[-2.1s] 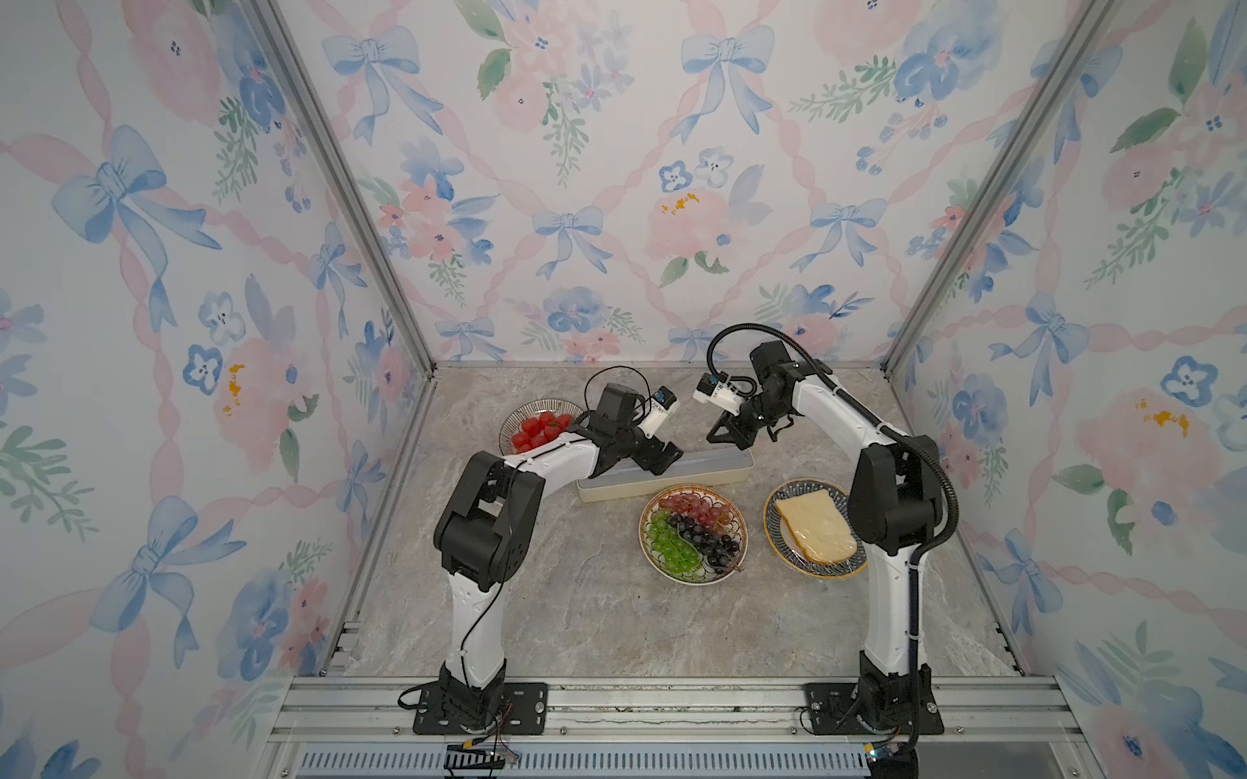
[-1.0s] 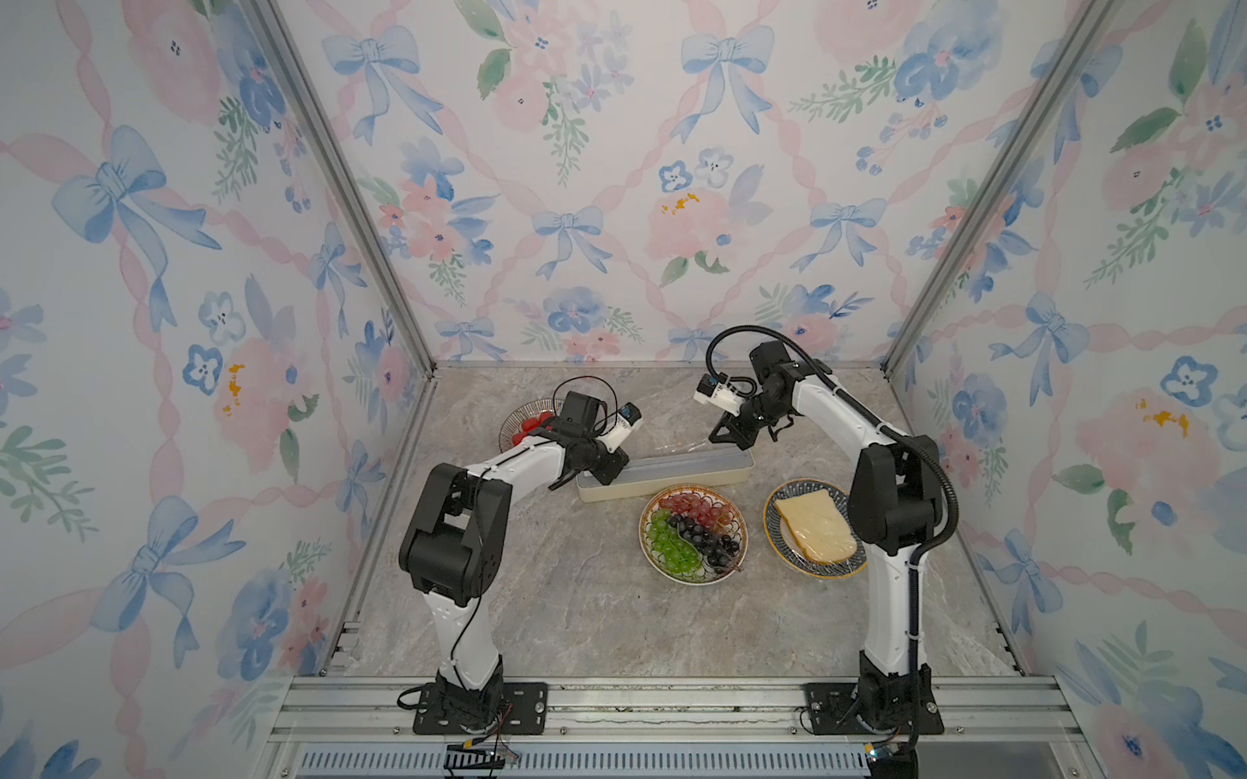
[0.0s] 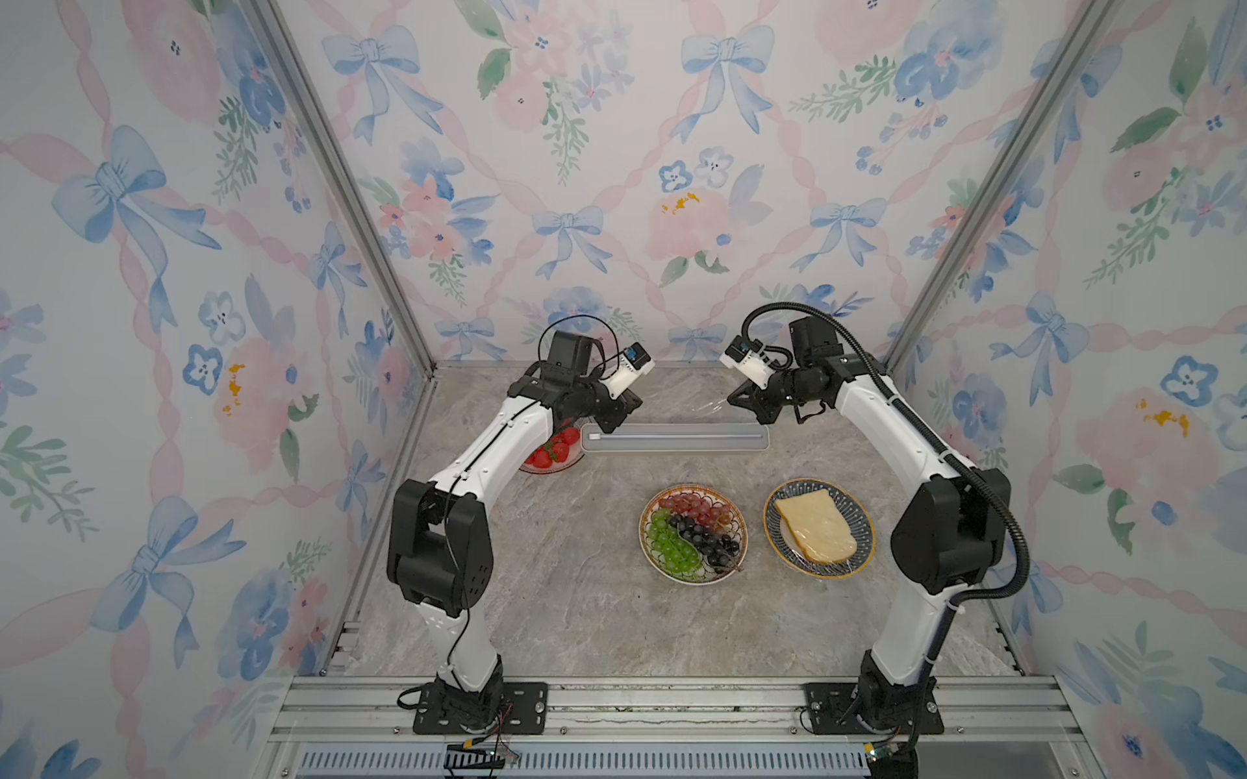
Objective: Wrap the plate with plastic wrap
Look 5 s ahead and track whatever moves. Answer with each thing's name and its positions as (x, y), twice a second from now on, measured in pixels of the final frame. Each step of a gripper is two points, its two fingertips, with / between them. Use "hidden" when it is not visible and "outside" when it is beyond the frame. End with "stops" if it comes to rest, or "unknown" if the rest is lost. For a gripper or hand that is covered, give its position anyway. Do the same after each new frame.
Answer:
plastic wrap dispenser box: (676, 438) (683, 411) (691, 407) (690, 418) (687, 414) (686, 426) (687, 433) (693, 432) (701, 436) (698, 423) (693, 428)
clear plastic wrap sheet: (680, 419) (689, 388) (693, 382) (694, 385) (694, 383) (694, 388) (694, 391) (698, 391) (705, 390) (705, 376) (703, 373)
robot's left gripper: (640, 402)/(641, 403) (645, 366)/(646, 367) (648, 364)/(649, 365) (650, 361)/(651, 362) (651, 358)/(652, 359) (651, 358)/(652, 359) (651, 357)/(651, 359) (651, 355)/(652, 356) (655, 347)/(656, 349) (658, 332)/(659, 333) (657, 320)/(658, 321)
robot's right gripper: (730, 400)/(731, 399) (745, 371)/(745, 369) (750, 362)/(751, 361) (752, 360)/(753, 359) (753, 358)/(754, 357) (753, 358)/(754, 357) (753, 358)/(754, 357) (756, 356)/(757, 355) (765, 346)/(766, 344) (771, 336)/(772, 335) (773, 326)/(774, 325)

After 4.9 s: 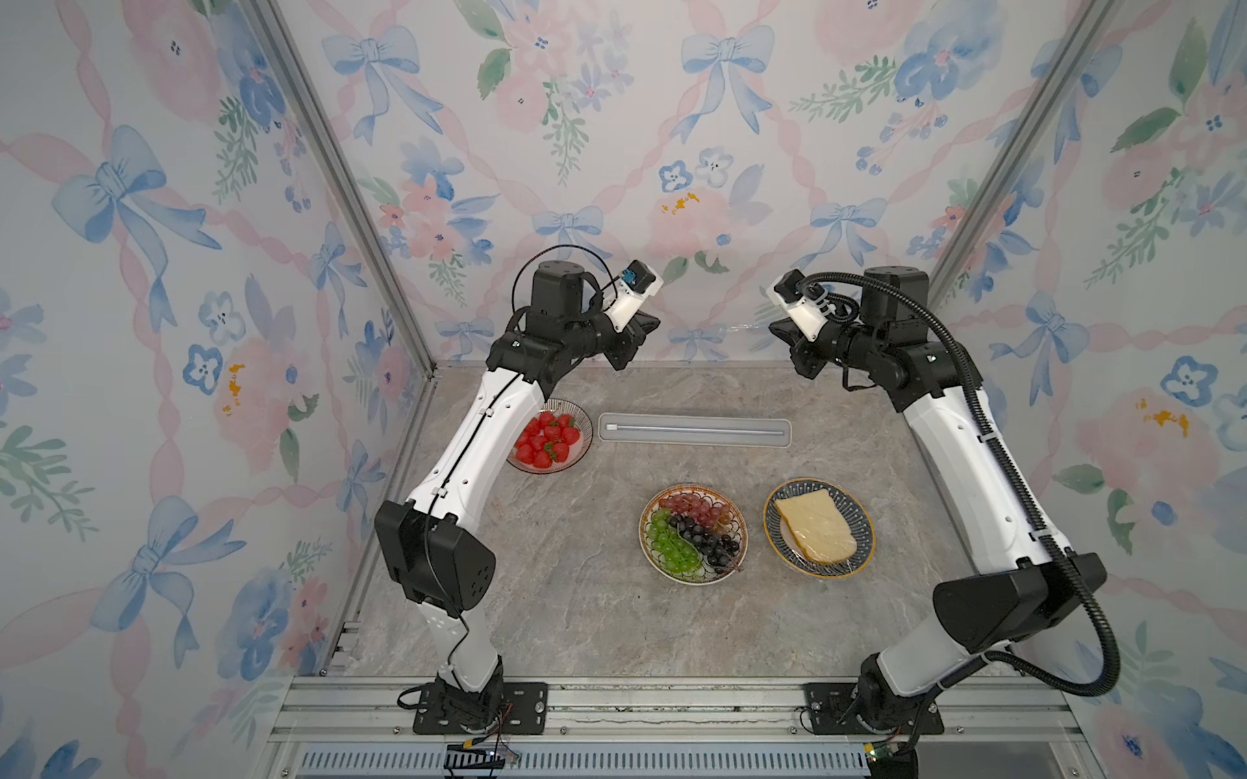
plastic wrap dispenser box: (694, 428) (690, 425) (689, 429) (688, 434) (695, 436) (685, 440) (686, 444) (688, 448) (690, 448) (687, 457) (682, 458)
robot's left gripper: (657, 321)/(658, 323) (656, 317)/(657, 319) (657, 316)/(658, 317) (657, 313)/(658, 314) (658, 307)/(659, 308) stops
robot's right gripper: (773, 328)/(774, 326) (773, 324)/(774, 323) (775, 321)/(776, 320) (776, 318)/(778, 317) (781, 309)/(782, 308) (782, 304)/(784, 302) (784, 300)/(785, 299) (786, 300)/(787, 298) (787, 299)/(789, 297) (788, 299)/(789, 297) (779, 305)/(780, 304)

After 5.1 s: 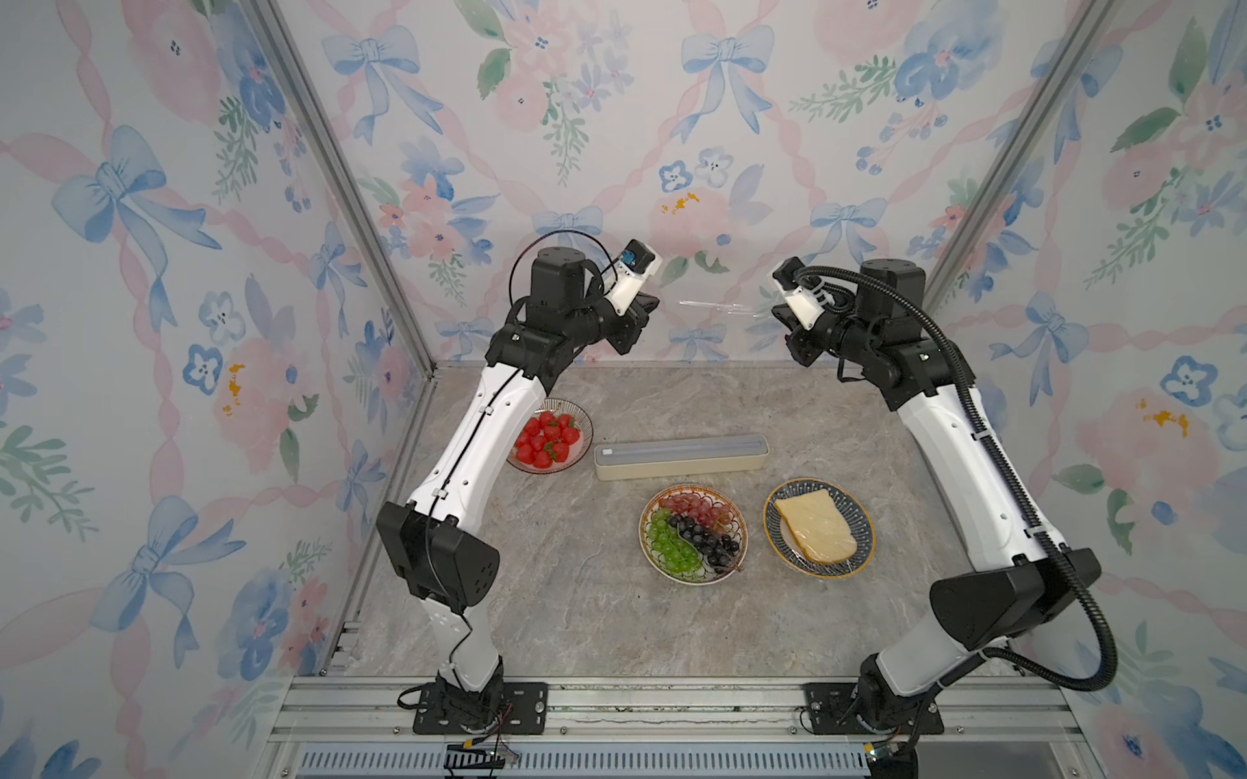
clear plastic wrap sheet: (698, 376) (696, 413) (694, 455) (693, 497) (691, 528) (690, 528) (690, 523) stops
robot's left gripper: (656, 301)/(657, 302) (656, 399)/(657, 400) (646, 538)/(647, 540) (643, 582)/(644, 583) (640, 600)/(641, 600) (635, 589)/(636, 589) (645, 557)/(646, 557) (612, 532)/(630, 533) (624, 552)/(657, 547) (650, 551)/(681, 546) (641, 543)/(671, 538)
robot's right gripper: (775, 311)/(776, 309) (771, 400)/(772, 399) (776, 539)/(777, 538) (774, 585)/(775, 585) (765, 609)/(766, 609) (750, 598)/(751, 598) (746, 571)/(752, 571) (744, 568)/(782, 570) (717, 559)/(754, 575) (699, 546)/(733, 564) (712, 541)/(749, 558)

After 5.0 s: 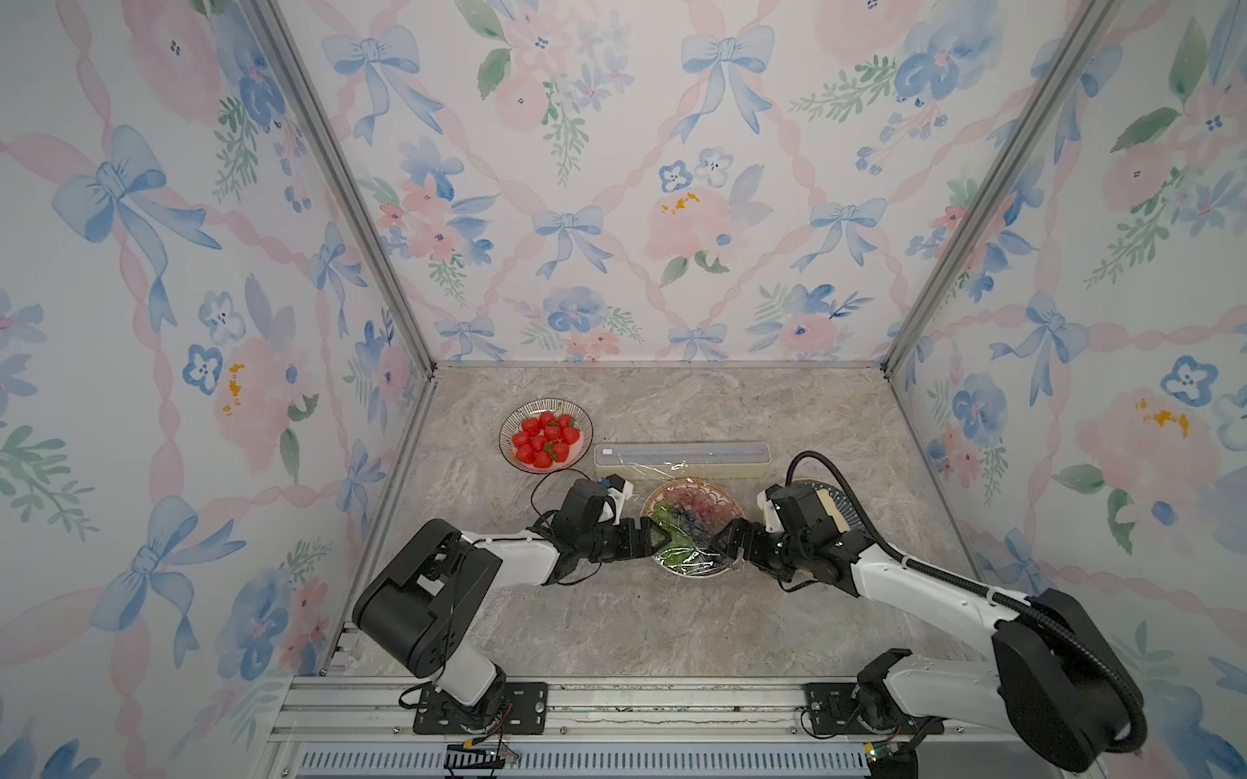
robot's left gripper: (640, 544)/(670, 539) (650, 550)/(680, 547) (614, 532)/(647, 529) (568, 450)/(593, 445) (581, 466)/(601, 461) stops
robot's right gripper: (714, 542)/(751, 560) (700, 546)/(738, 560) (721, 537)/(765, 547) (635, 460)/(679, 446) (602, 449)/(643, 434) (599, 453)/(639, 437) (608, 457)/(648, 442) (613, 454)/(653, 440) (601, 441)/(641, 428) (607, 447)/(647, 432) (624, 447)/(665, 433)

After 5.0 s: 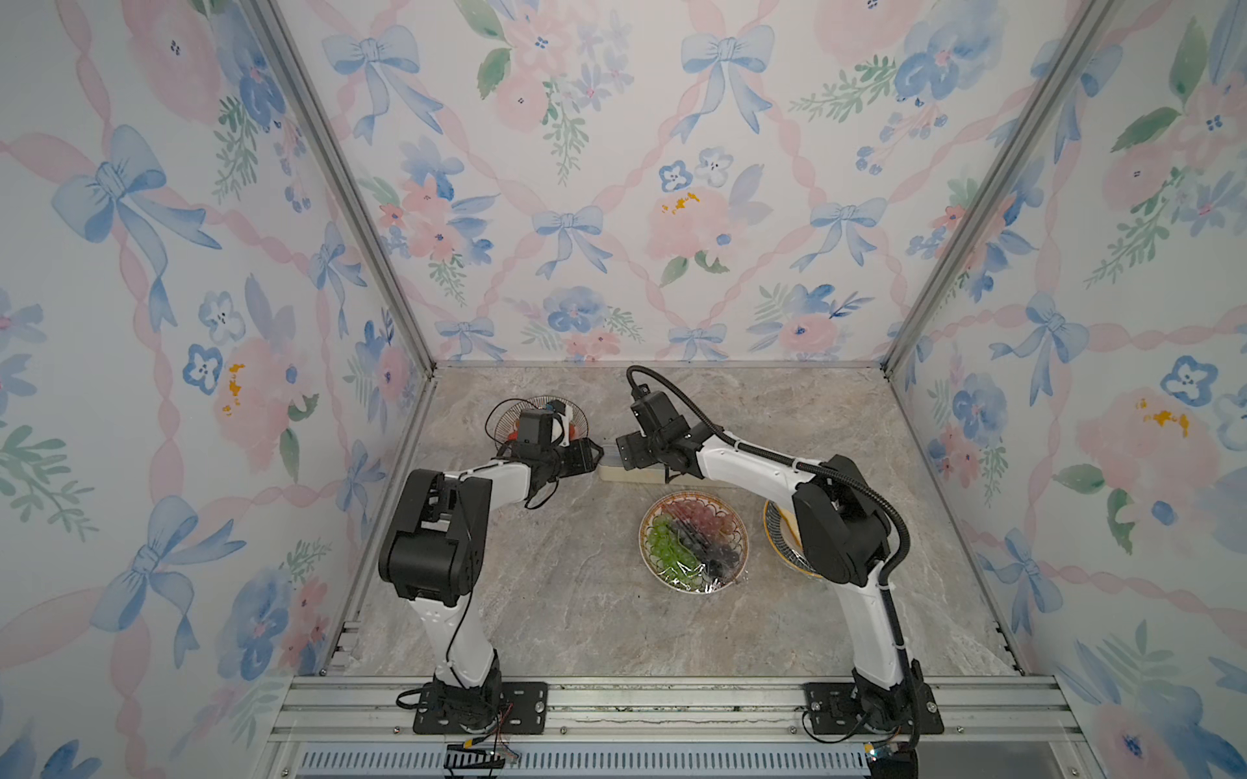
robot's left gripper: (582, 458)/(602, 454) (581, 457)/(601, 453) (580, 457)/(601, 452) (580, 456)/(601, 452) (570, 446)/(600, 439) (609, 479)/(634, 470) (600, 453)/(625, 445) (648, 472)/(672, 478) (648, 497)/(672, 503) (643, 531)/(665, 535) (644, 548)/(665, 545)
robot's right gripper: (624, 447)/(665, 433) (661, 450)/(702, 435) (713, 452)/(758, 441) (760, 455)/(807, 450) (757, 449)/(802, 455) (719, 477)/(756, 491) (728, 454)/(766, 467) (696, 473)/(733, 472) (684, 491)/(720, 492) (695, 520)/(731, 522) (685, 537)/(719, 549)

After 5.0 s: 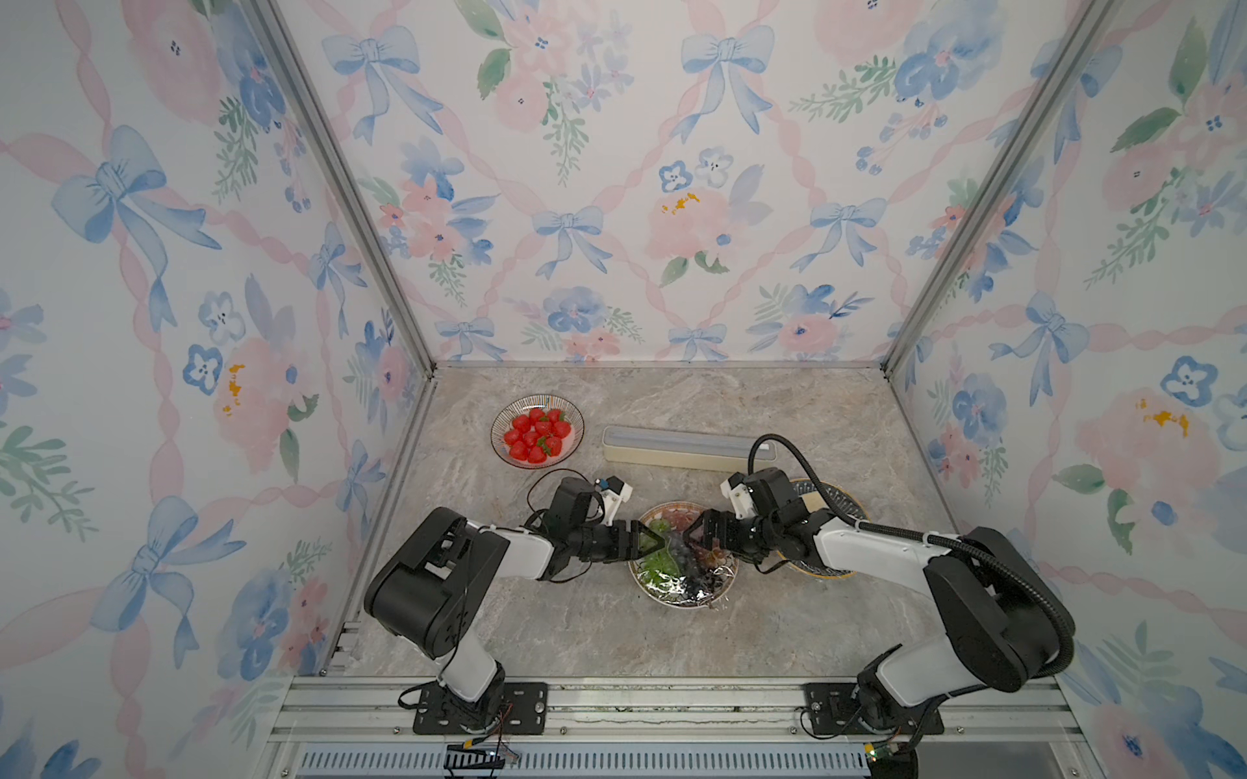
robot's left gripper: (644, 548)/(664, 545) (626, 533)/(646, 527) (626, 535)/(646, 529) (624, 539)/(645, 533) (630, 543)/(649, 538) (623, 536)/(644, 531) (601, 538)/(622, 530) (597, 542)/(617, 534) (618, 508)/(630, 506) (617, 519)/(631, 516) (627, 532)/(642, 531)
robot's right gripper: (684, 537)/(718, 549) (706, 531)/(744, 539) (686, 545)/(725, 552) (695, 555)/(737, 561) (686, 553)/(727, 560) (699, 536)/(739, 546) (692, 526)/(728, 540) (673, 534)/(707, 548) (681, 536)/(716, 549) (681, 538)/(717, 551) (671, 549)/(707, 561)

